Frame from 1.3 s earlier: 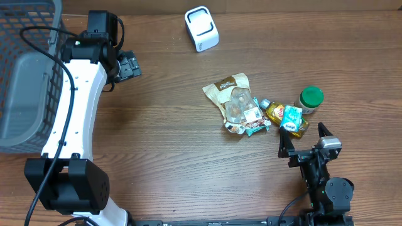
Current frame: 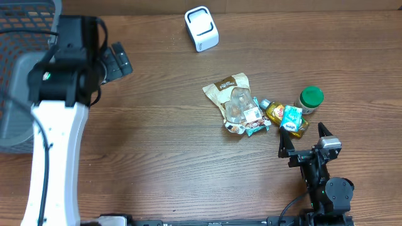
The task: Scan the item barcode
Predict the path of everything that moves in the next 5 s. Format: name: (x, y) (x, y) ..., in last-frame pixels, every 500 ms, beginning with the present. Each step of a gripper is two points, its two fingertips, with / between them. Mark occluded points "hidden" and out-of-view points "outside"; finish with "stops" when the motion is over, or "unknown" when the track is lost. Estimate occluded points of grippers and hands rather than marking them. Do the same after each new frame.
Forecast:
robot's left gripper: (84, 74)/(120, 59) (83, 73)/(119, 58) (105, 101)/(134, 87) (114, 121)/(140, 109) (118, 136)/(144, 124) (119, 138)/(144, 128) (118, 150)/(144, 140) (113, 152)/(141, 144) (109, 139)/(140, 134) (104, 134)/(137, 130) (104, 133)/(137, 131)

